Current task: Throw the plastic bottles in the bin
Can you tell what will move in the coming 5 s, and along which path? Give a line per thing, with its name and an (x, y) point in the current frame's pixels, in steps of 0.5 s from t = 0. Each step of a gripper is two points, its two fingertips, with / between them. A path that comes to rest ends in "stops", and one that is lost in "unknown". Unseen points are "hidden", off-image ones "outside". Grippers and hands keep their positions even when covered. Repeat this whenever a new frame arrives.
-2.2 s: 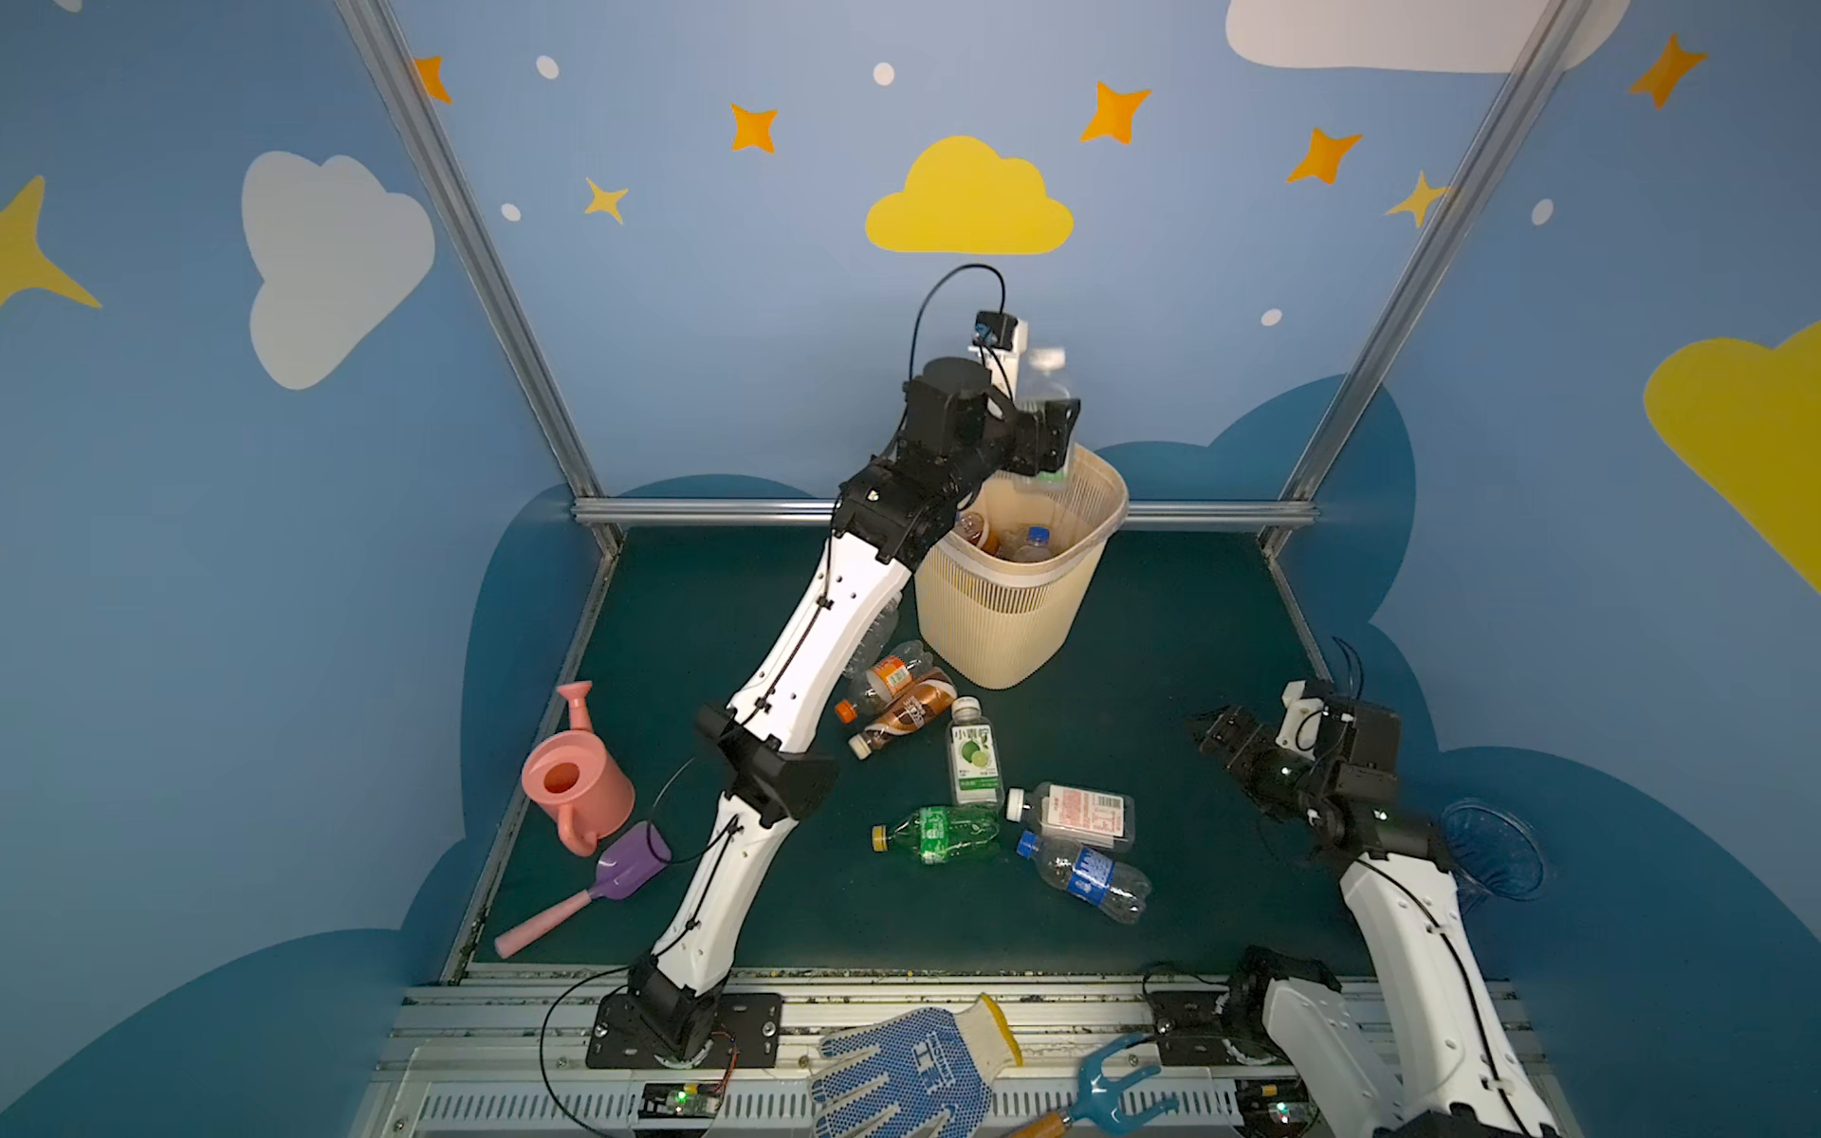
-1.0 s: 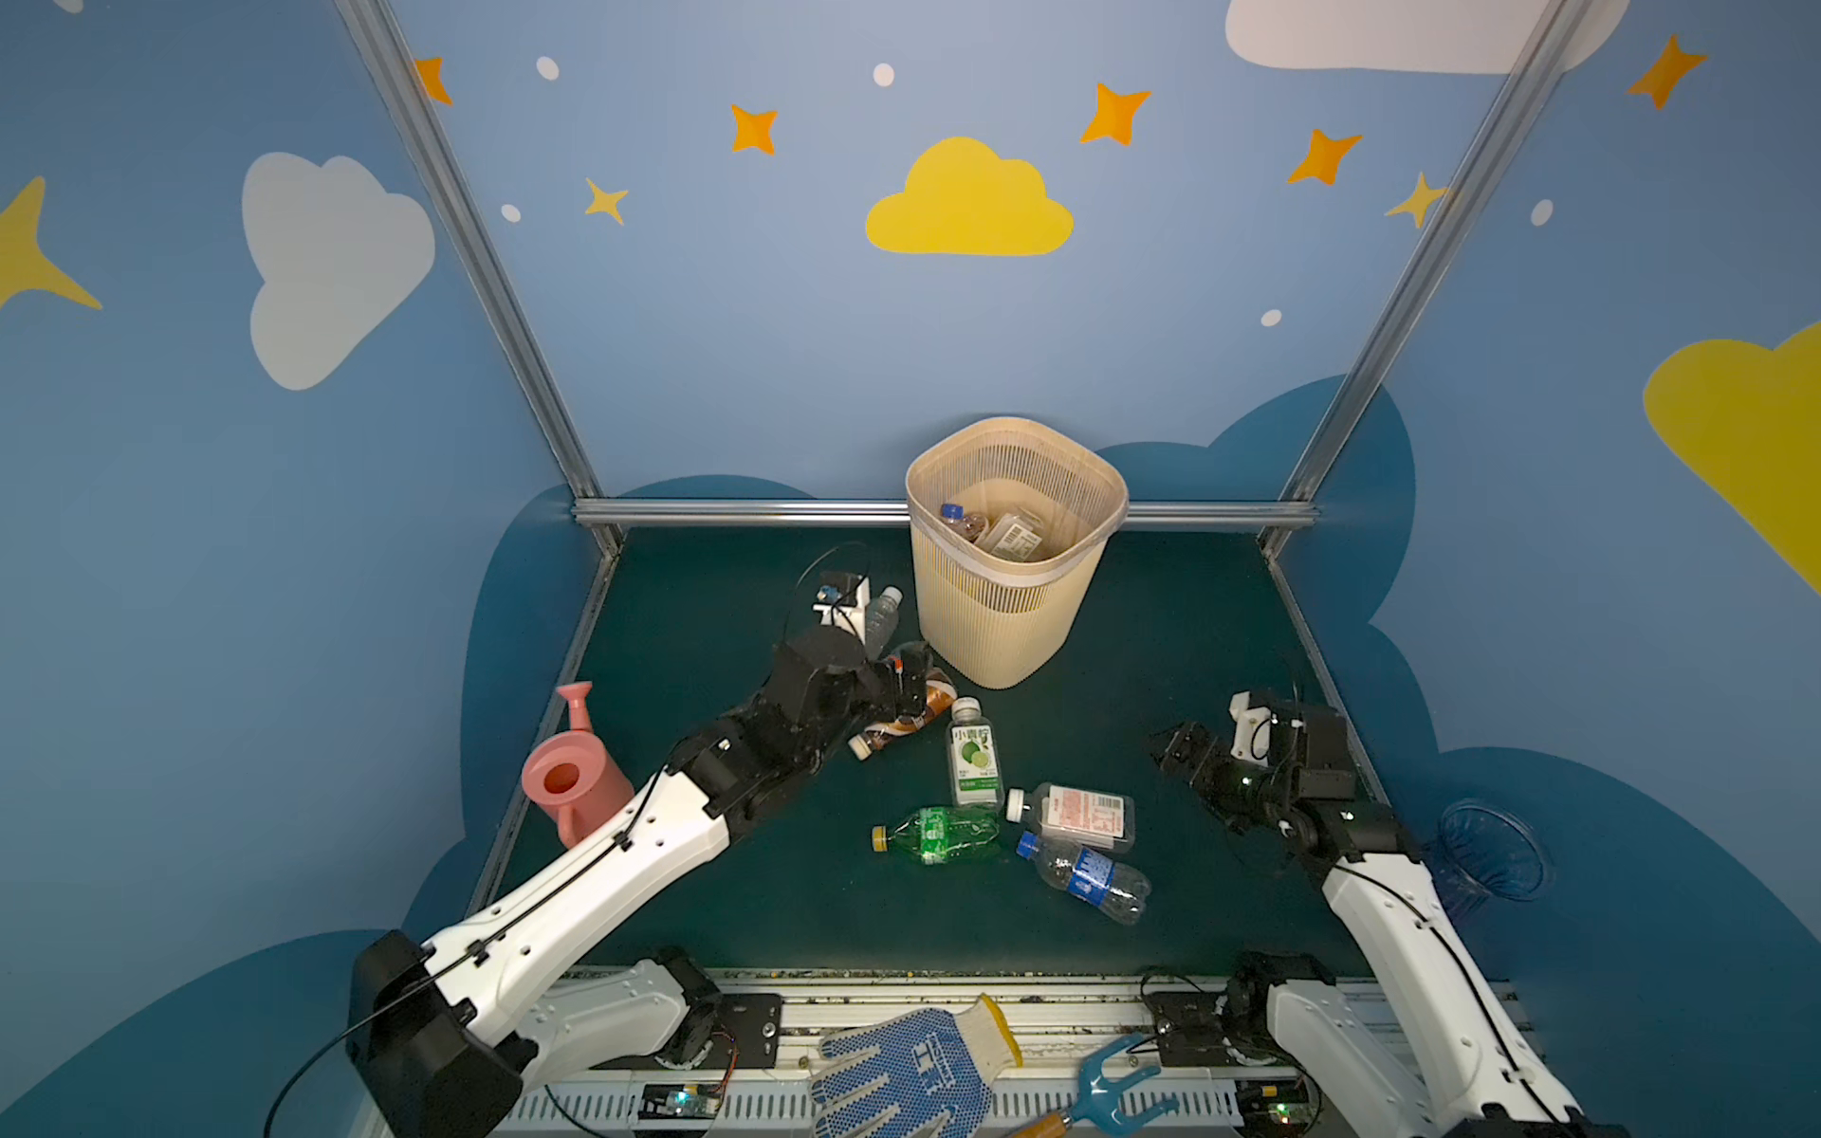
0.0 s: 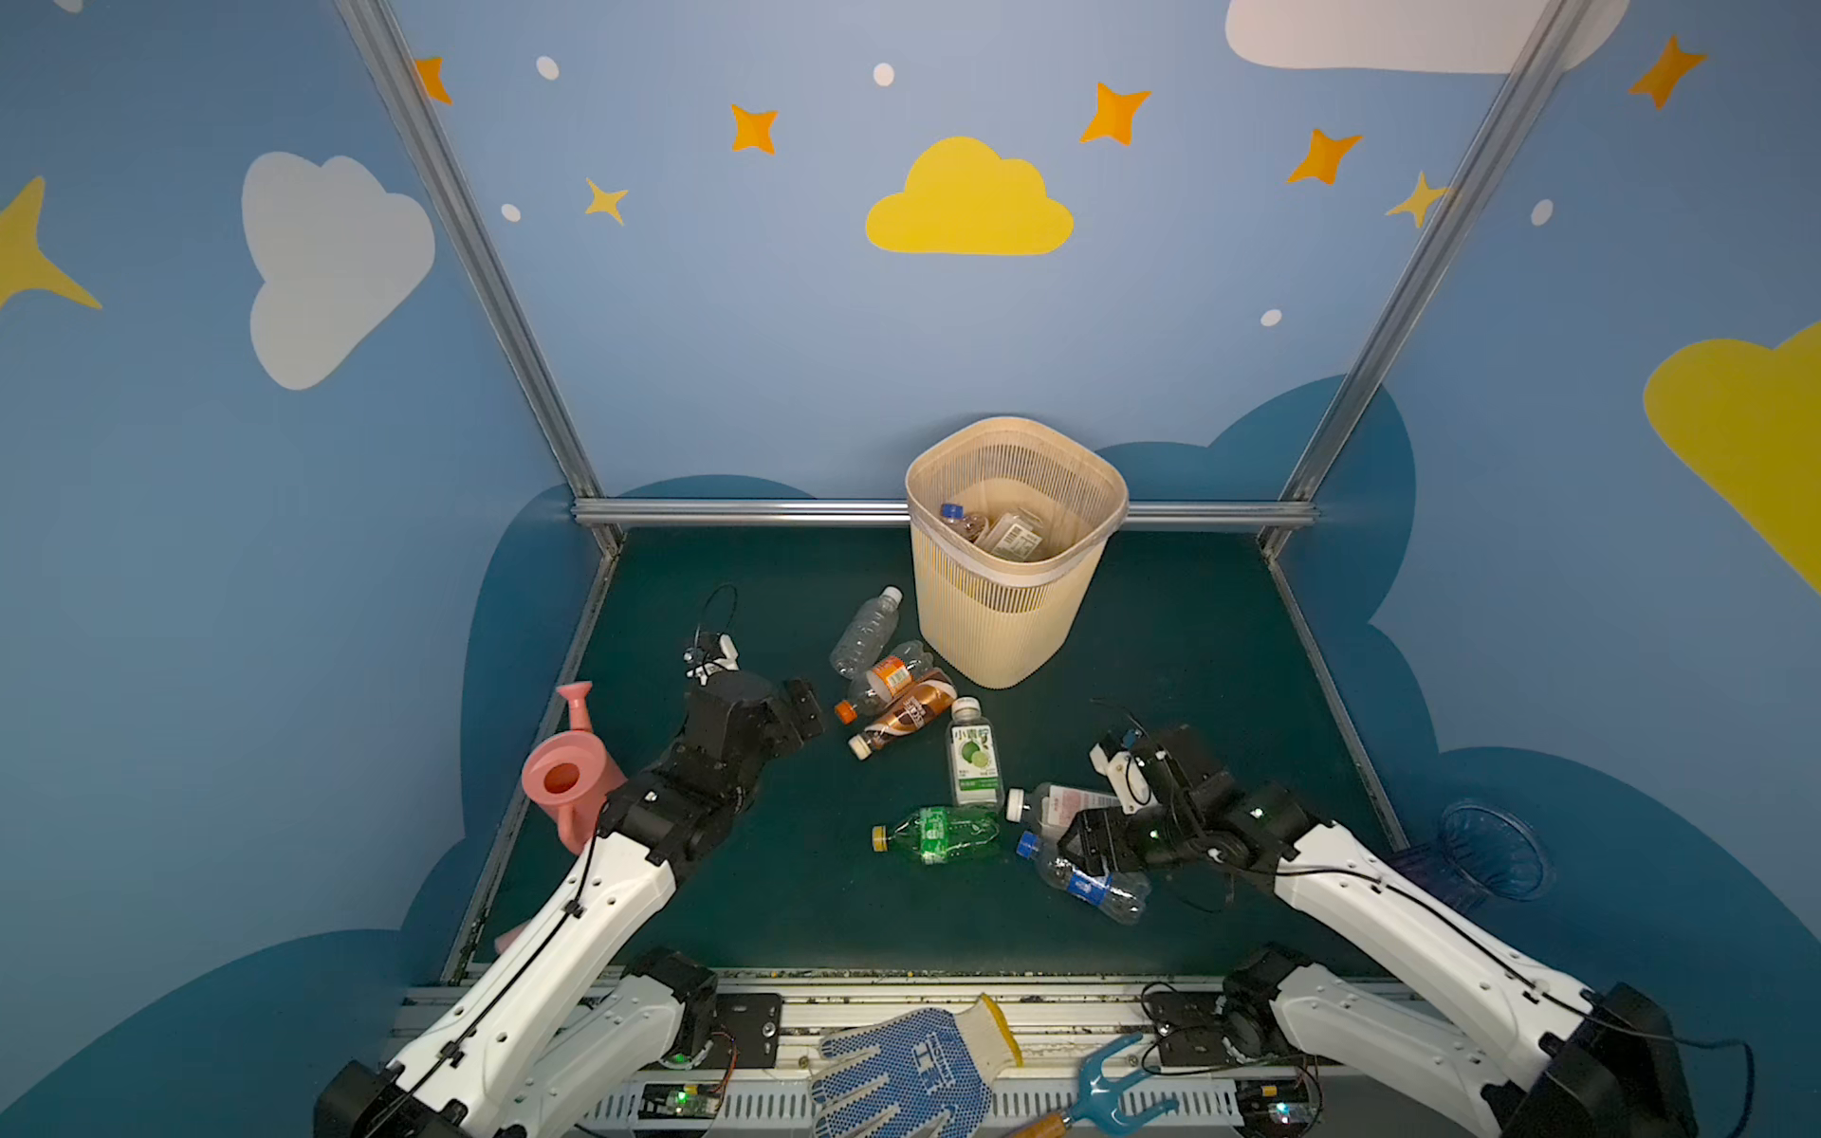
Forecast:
blue-label bottle with blue cap: (1087, 876) (1085, 884) (1079, 890) (1069, 894) (1059, 833) (1096, 529) (1050, 442) (976, 517) stops
left gripper: (794, 683)/(819, 711) (786, 690)/(814, 722) (779, 697)/(807, 731) (771, 703)/(799, 737) (772, 706)/(797, 743) (784, 711)/(805, 748) (799, 718)/(817, 754) (851, 741)/(855, 788) (919, 790)/(923, 859) (947, 822)/(957, 904) (950, 828)/(955, 898)
right gripper: (1061, 851)/(1084, 814) (1052, 873)/(1084, 840) (1045, 890)/(1086, 862) (1041, 899)/(1089, 876) (1032, 841)/(1079, 817) (1072, 551)/(1114, 527) (1089, 407)/(1147, 403) (1140, 495)/(1178, 470) (1176, 647)/(1198, 604) (1197, 714)/(1231, 677) (1200, 715)/(1234, 679)

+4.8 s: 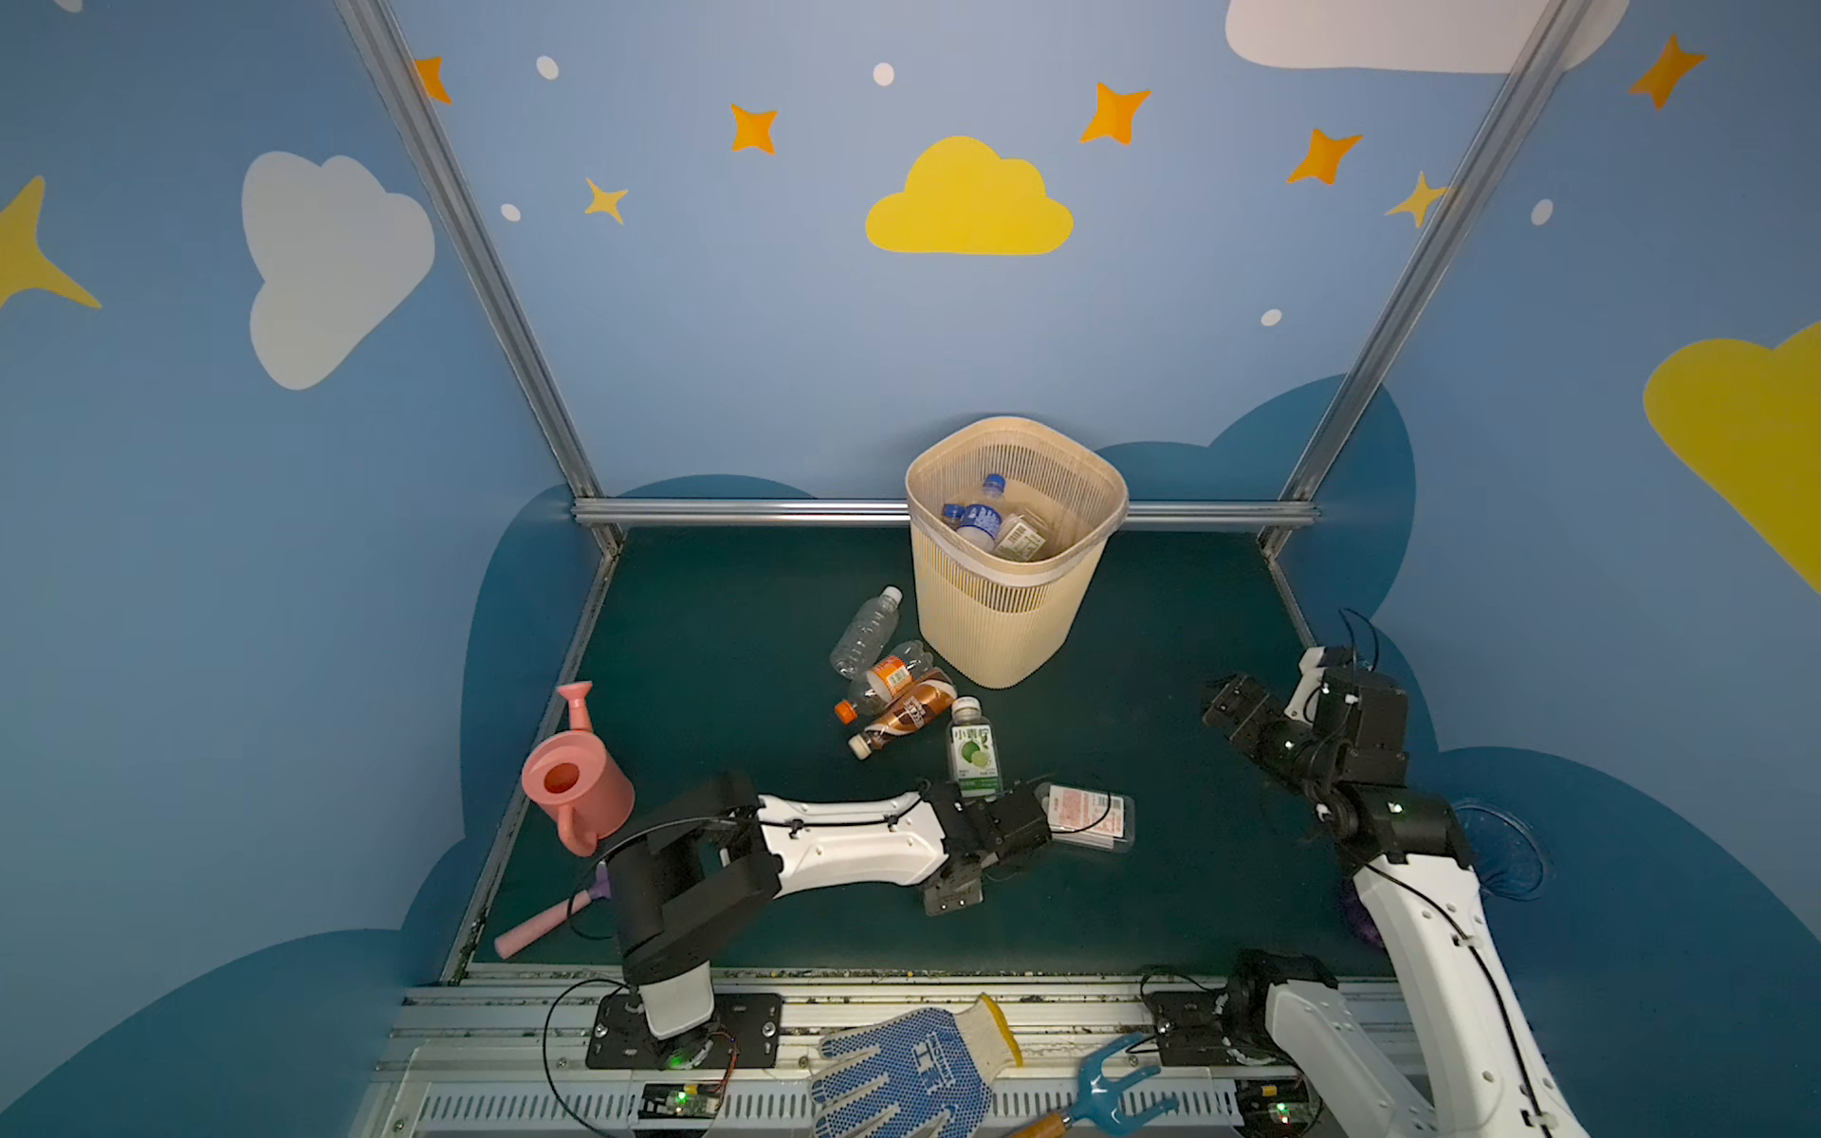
green bottle with yellow cap: hidden hidden hidden (828, 353) (1052, 532) stops
left gripper: (947, 825)/(953, 908) (953, 834)/(959, 885) (936, 726)/(961, 767) (788, 362)/(874, 365) (1013, 446)/(1061, 449) (916, 461)/(982, 447) (868, 633)/(894, 659) (840, 664)/(858, 703) (814, 686)/(837, 720) (797, 691)/(819, 725) (791, 697)/(814, 734)
right gripper: (1201, 714)/(1235, 677) (1198, 717)/(1232, 683) (1195, 717)/(1230, 683) (1189, 714)/(1224, 680) (1201, 728)/(1232, 691) (1184, 740)/(1221, 706) (1168, 877)/(1131, 776) (1115, 858)/(1079, 776) (1112, 811)/(1070, 743) (1098, 799)/(1039, 768) (1110, 797)/(1044, 774)

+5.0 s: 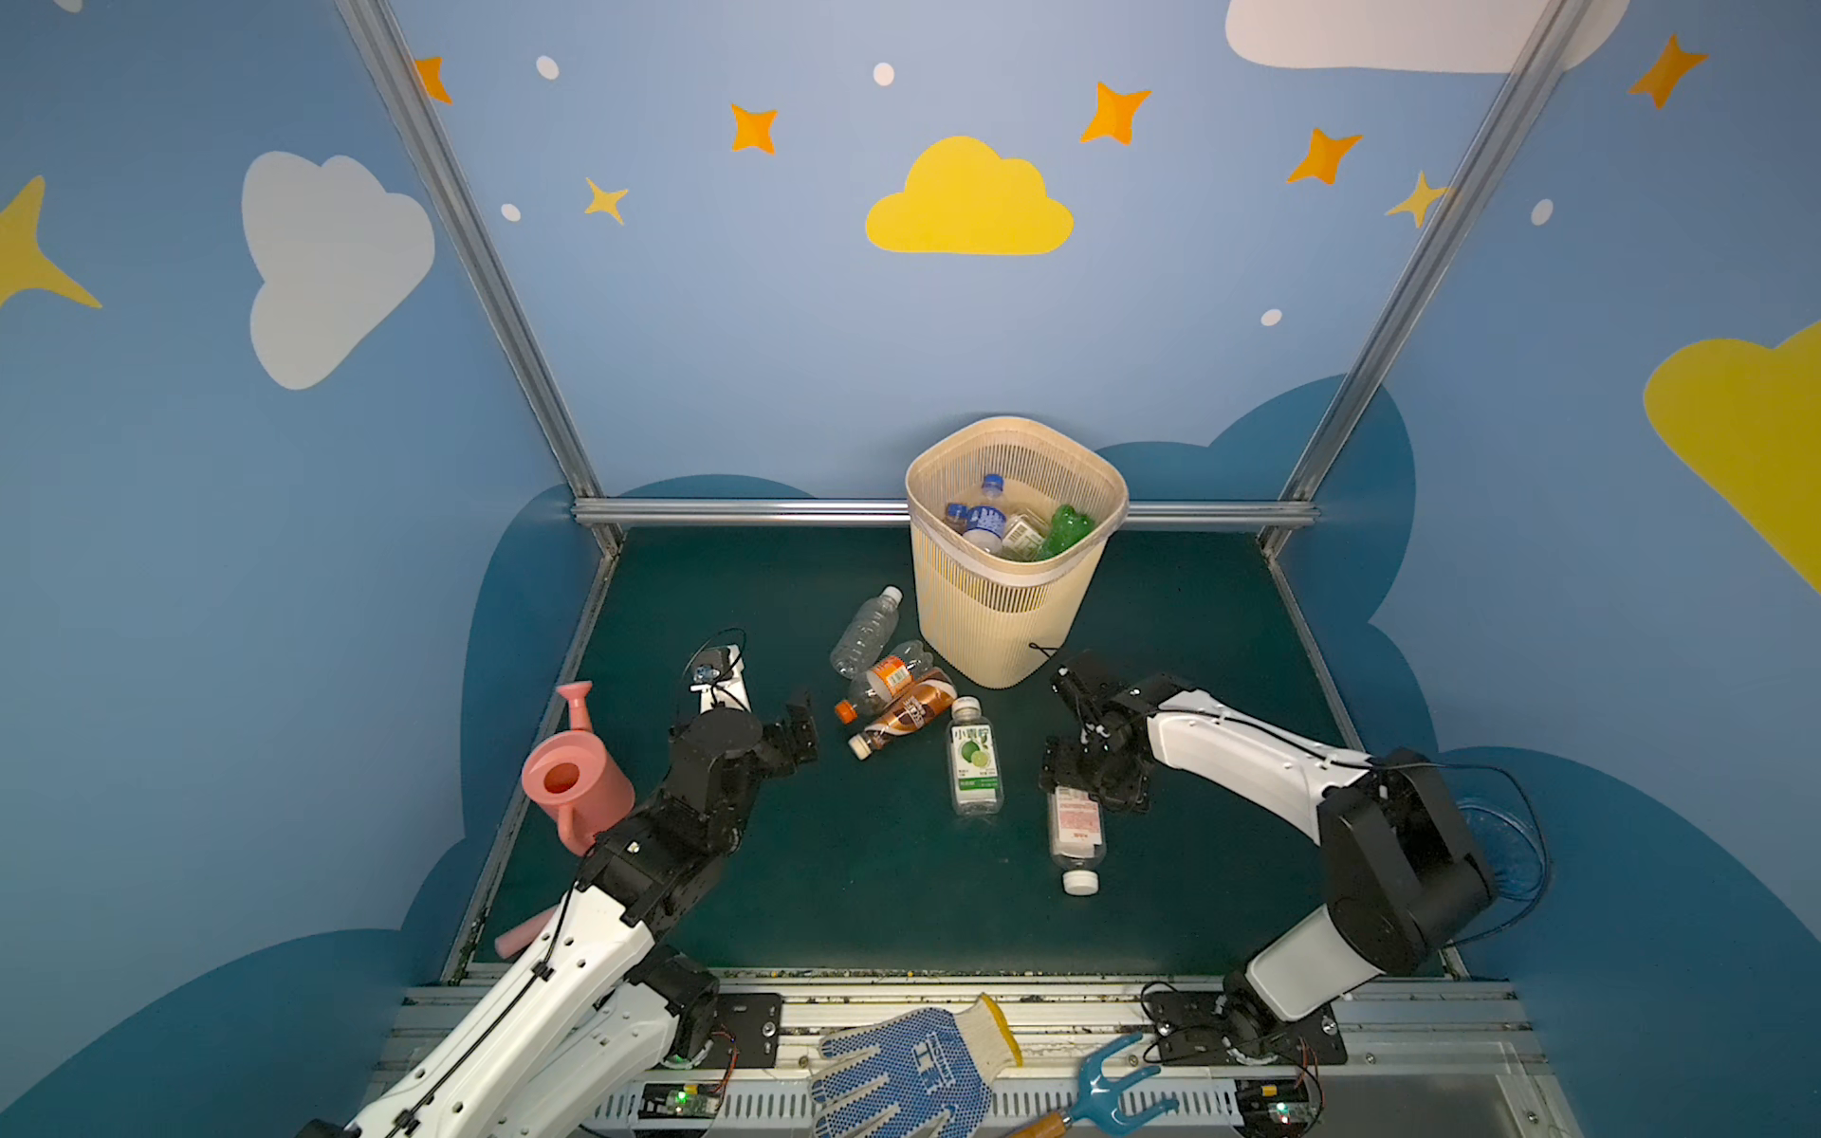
pink-label clear bottle: (1075, 828) (1078, 828) (1078, 777) (1295, 430) (1030, 476) (1016, 529) stops
left gripper: (791, 697)/(814, 734) (785, 706)/(808, 743) (785, 711)/(808, 748) (794, 711)/(808, 751) (814, 704)/(827, 747) (835, 709)/(842, 756) (868, 713)/(870, 766) (842, 715)/(851, 764) (820, 726)/(831, 776) stops
right gripper: (1110, 797)/(1044, 774) (1112, 814)/(1044, 797) (1110, 765)/(1053, 757) (1255, 413)/(1317, 435) (1061, 426)/(1106, 413) (1206, 428)/(1284, 426) (1092, 709)/(1105, 662) (1011, 764)/(1003, 721) (1006, 767)/(957, 747) (1006, 764)/(948, 759) (1016, 725)/(956, 725)

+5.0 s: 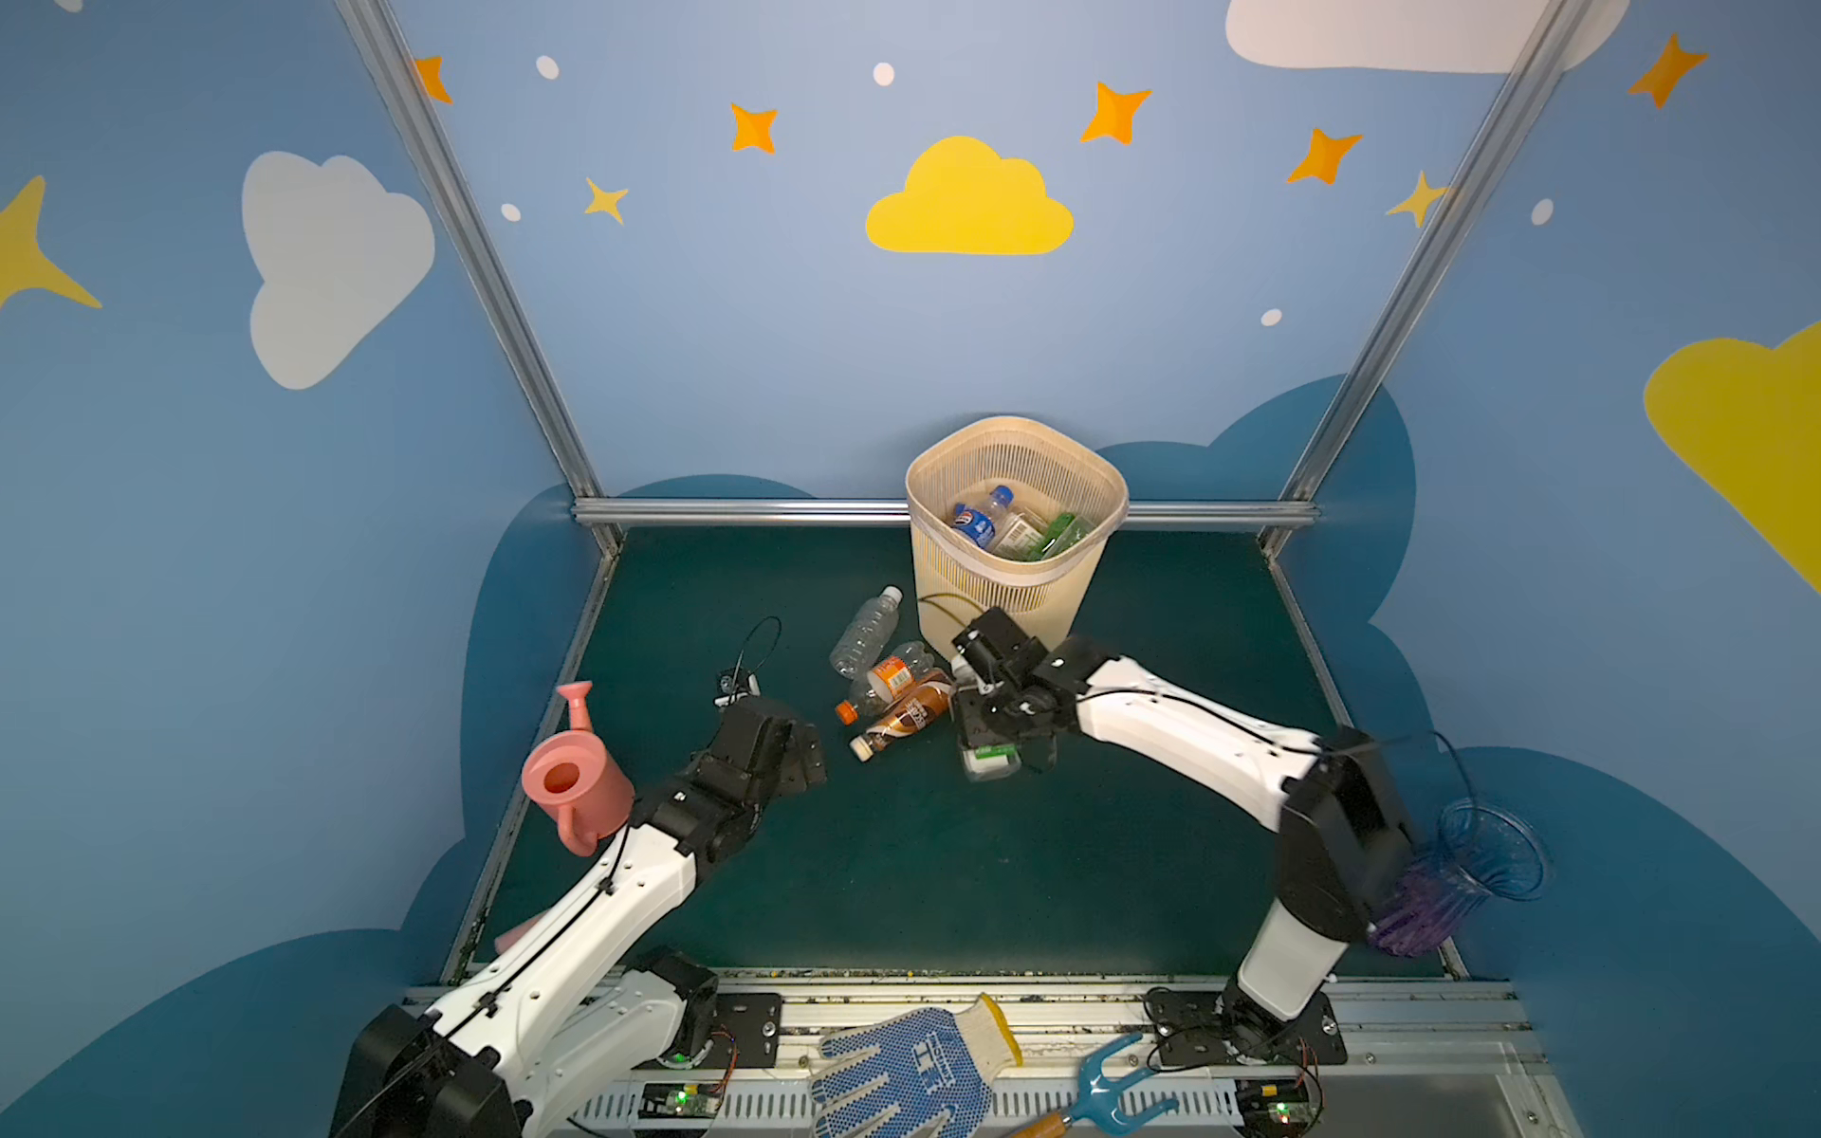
lime-label bottle with white cap: (984, 723) (1131, 465) (1066, 487) (1027, 532) stops
brown coffee bottle: (908, 717) (908, 717) (908, 717) (908, 717) hidden (908, 717) (913, 717) (930, 731) (926, 722) (930, 699) (972, 625)
left gripper: (811, 728)/(822, 780) (833, 722)/(843, 769) (846, 720)/(853, 765) (888, 711)/(888, 765) (907, 702)/(933, 753) (913, 703)/(947, 754) (919, 700)/(956, 748) (922, 714)/(956, 745) (911, 713)/(945, 739) (905, 685)/(943, 704) (920, 555)/(977, 553)
right gripper: (1016, 725)/(956, 725) (1101, 484)/(1155, 484) (1037, 474)/(1081, 464) (1175, 401)/(1272, 401) (1178, 624)/(1215, 586) (1189, 708)/(1218, 669) stops

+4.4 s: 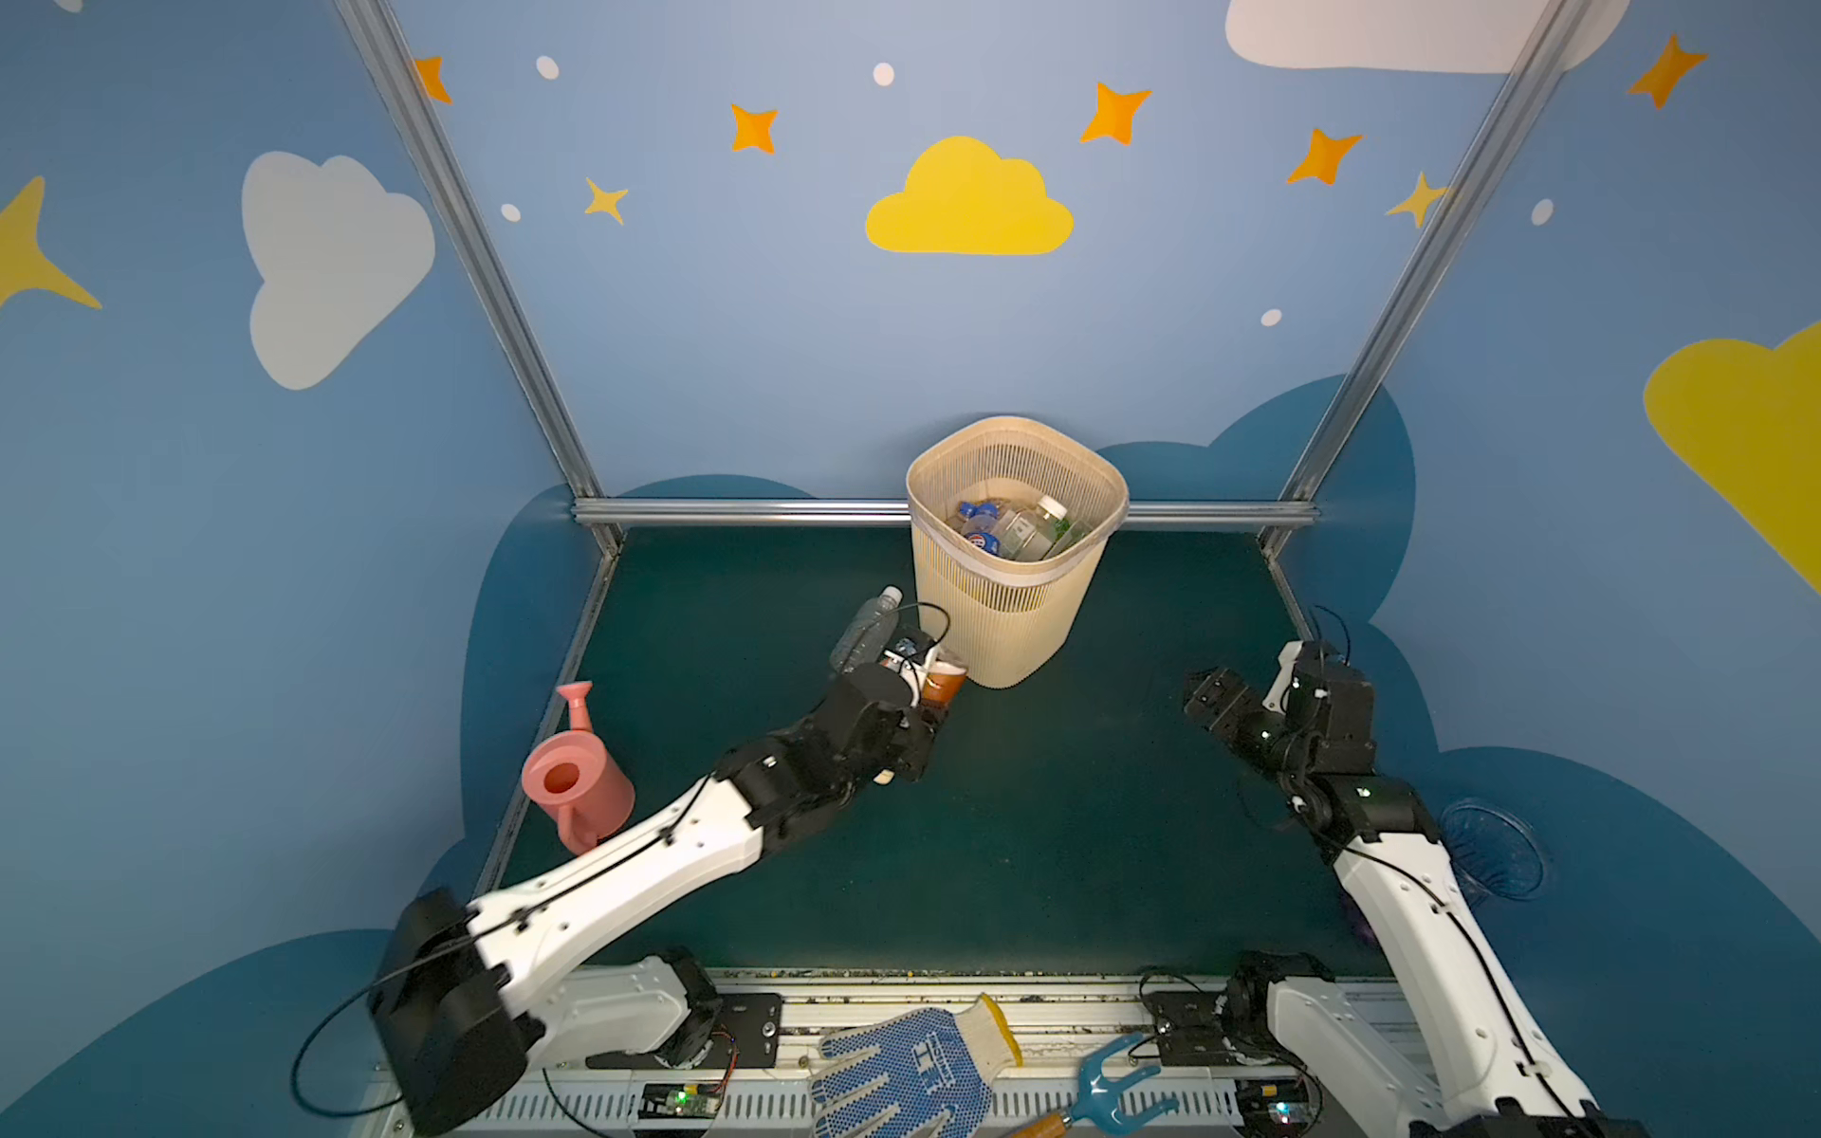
brown coffee bottle: (922, 714) (963, 640) (1005, 565) (1027, 522) (1021, 524) stops
orange-label bottle with orange cap: hidden hidden hidden (888, 680) (888, 680) (888, 680) (888, 680) (891, 687) (915, 644) (950, 564) (979, 499)
left gripper: (902, 711)/(936, 734) (917, 581)/(970, 583) (933, 451)/(1004, 432) (930, 416)/(1003, 397) (902, 526)/(951, 537) (874, 635)/(898, 678) (874, 665)/(905, 706) (878, 679)/(912, 706) (900, 622)/(933, 637) (934, 517)/(971, 522) (951, 444)/(990, 445)
right gripper: (1184, 708)/(1215, 671) (1187, 712)/(1218, 676) (1190, 715)/(1222, 680) (1177, 714)/(1208, 681) (1140, 708)/(1170, 675) (1103, 701)/(1132, 670) (1131, 721)/(1164, 689) (1149, 731)/(1184, 700) (1155, 729)/(1189, 698) (1165, 725)/(1199, 696) (1172, 724)/(1206, 695)

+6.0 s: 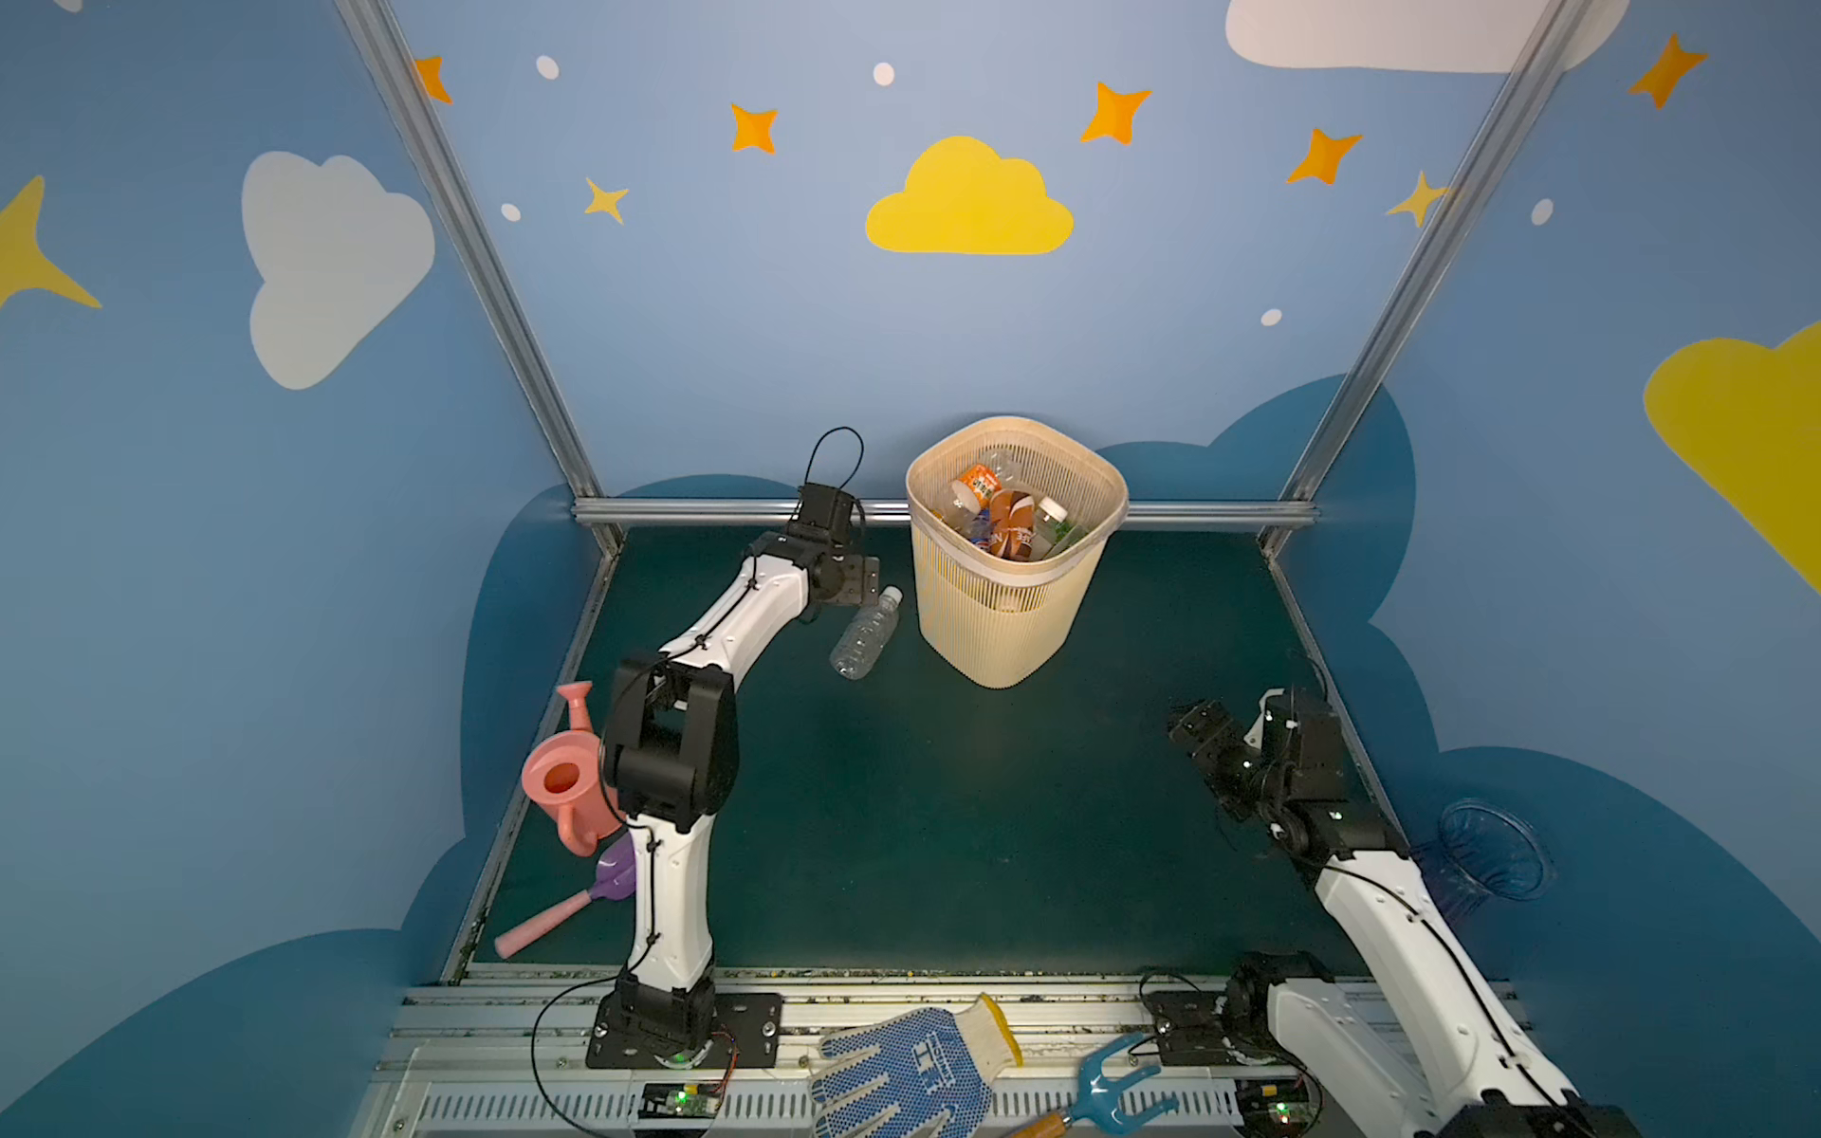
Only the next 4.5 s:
clear unlabelled water bottle: (865, 632) (865, 632) (865, 632) (833, 572) (802, 305) (958, 380) (1078, 484) stops
left gripper: (848, 563)/(876, 595) (845, 617)/(893, 632) (850, 624)/(891, 636) (814, 569)/(856, 578) (771, 334)/(839, 320) (829, 319)/(918, 308) (834, 428)/(938, 423) (723, 624)/(837, 620) (644, 732)/(765, 719) (635, 733)/(753, 711)
right gripper: (1167, 734)/(1203, 703) (1169, 734)/(1206, 703) (1169, 734)/(1206, 703) (1172, 736)/(1209, 705) (1179, 737)/(1216, 706) (1189, 738)/(1226, 707) (1196, 738)/(1243, 713) (1197, 734)/(1271, 723) (1182, 725)/(1278, 724) (1150, 703)/(1261, 708)

